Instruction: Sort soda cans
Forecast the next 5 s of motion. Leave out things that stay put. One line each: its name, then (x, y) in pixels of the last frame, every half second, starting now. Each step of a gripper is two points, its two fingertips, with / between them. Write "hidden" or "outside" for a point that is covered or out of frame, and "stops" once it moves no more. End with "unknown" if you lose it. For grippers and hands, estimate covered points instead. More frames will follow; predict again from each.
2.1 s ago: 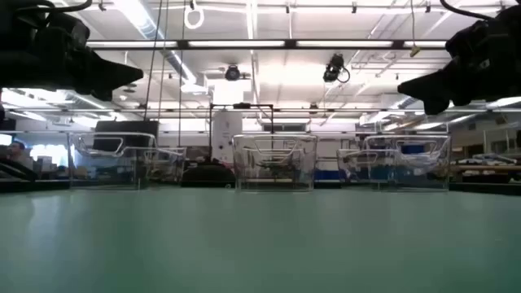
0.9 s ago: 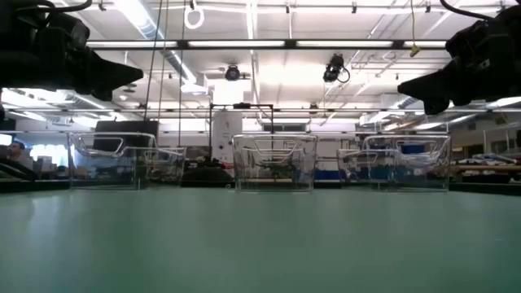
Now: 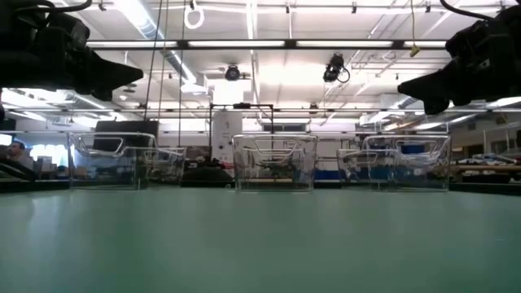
robot's left gripper: (142, 75)/(141, 74) (142, 75)/(141, 74) (142, 71)/(141, 70) (142, 59)/(141, 57) (142, 62)/(141, 61) (142, 73)/(141, 73) stops
robot's right gripper: (399, 89)/(397, 92) (399, 55)/(397, 58) (394, 42)/(393, 45) (391, 25)/(389, 30) (437, 15)/(432, 35) outside outside outside outside outside outside

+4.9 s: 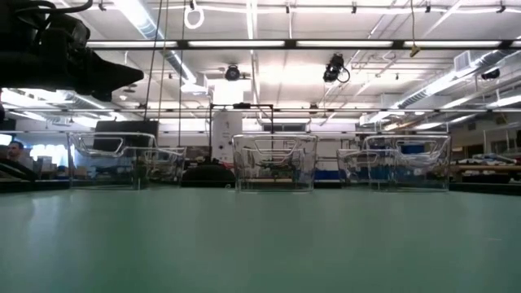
silver soda can: hidden hidden hidden hidden hidden hidden hidden (484, 84) (385, 67) (359, 120) (364, 149)
robot's right gripper: outside outside outside outside outside outside outside (490, 78)/(483, 91) (376, 69)/(388, 77) (353, 120)/(364, 121) (359, 149)/(371, 149)

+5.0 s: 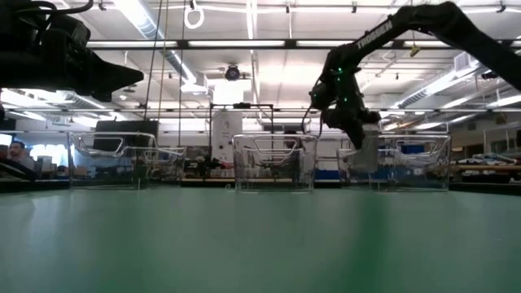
silver soda can: (364, 149) (363, 158) (360, 161) stops
robot's left gripper: (142, 78)/(142, 77) (142, 77)/(141, 76) (142, 81)/(141, 81) (142, 84)/(141, 83) (142, 84)/(141, 83) (138, 71)/(137, 70) (135, 59)/(135, 59) (154, 52)/(153, 52) (160, 30)/(160, 30) (163, 20)/(163, 20) (165, 21)/(164, 20)
robot's right gripper: (359, 149)/(371, 149) (359, 159)/(370, 158) (353, 160)/(365, 160) (352, 160)/(363, 160) (345, 151)/(356, 149) (322, 124)/(333, 122) (298, 87)/(305, 88) (272, 72)/(272, 73) (240, 83)/(240, 83) (240, 74)/(240, 74) (269, 70)/(269, 71)

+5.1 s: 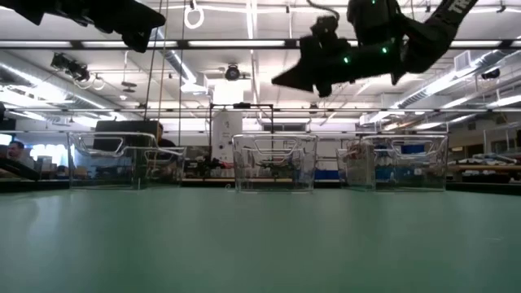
robot's left gripper: (165, 22)/(165, 21) (167, 25)/(167, 24) (167, 25)/(167, 25) (170, 31)/(169, 31) (179, 58)/(178, 57) (168, 77)/(165, 74) (142, 59)/(137, 51) (63, 29)/(48, 5) outside outside outside
robot's right gripper: (272, 82)/(273, 83) (288, 95)/(288, 95) (311, 110)/(311, 110) (322, 116)/(322, 116) (317, 113)/(317, 114) (312, 106)/(313, 107) (311, 108)/(313, 114) stops

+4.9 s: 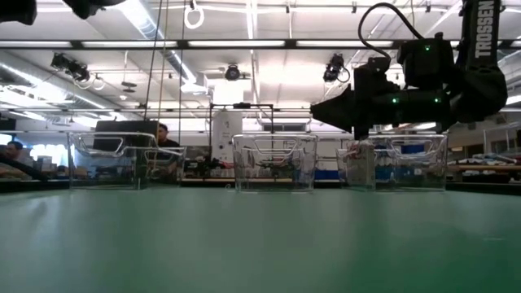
red soda can: hidden hidden hidden (5, 106) hidden hidden hidden hidden (50, 129) (90, 118) (157, 99)
robot's left gripper: outside outside outside outside outside outside outside outside (44, 102)/(14, 93) (96, 106)/(78, 100) (158, 88)/(162, 77)

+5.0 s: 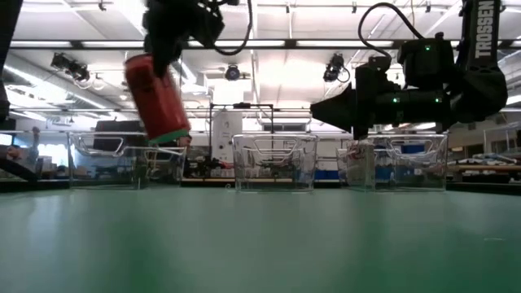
red soda can: (157, 99) (162, 105) (163, 114) (156, 136) (155, 155) (155, 158) stops
robot's left gripper: (158, 88)/(162, 77) (173, 92)/(185, 88) (153, 100)/(164, 102) (153, 128)/(161, 129) (152, 144)/(160, 145) (153, 145)/(160, 146) (153, 144)/(160, 148) (161, 136)/(169, 139) (201, 103)/(210, 104) (229, 88)/(229, 88) (233, 66)/(233, 66)
robot's right gripper: (310, 109)/(312, 116) (310, 109)/(312, 116) (310, 109)/(312, 116) (310, 109)/(312, 116) (310, 110)/(312, 117) (310, 110)/(312, 117) (310, 110)/(312, 117) (310, 110)/(312, 117) (310, 110)/(312, 117) (311, 110)/(311, 114) (298, 90)/(298, 91)

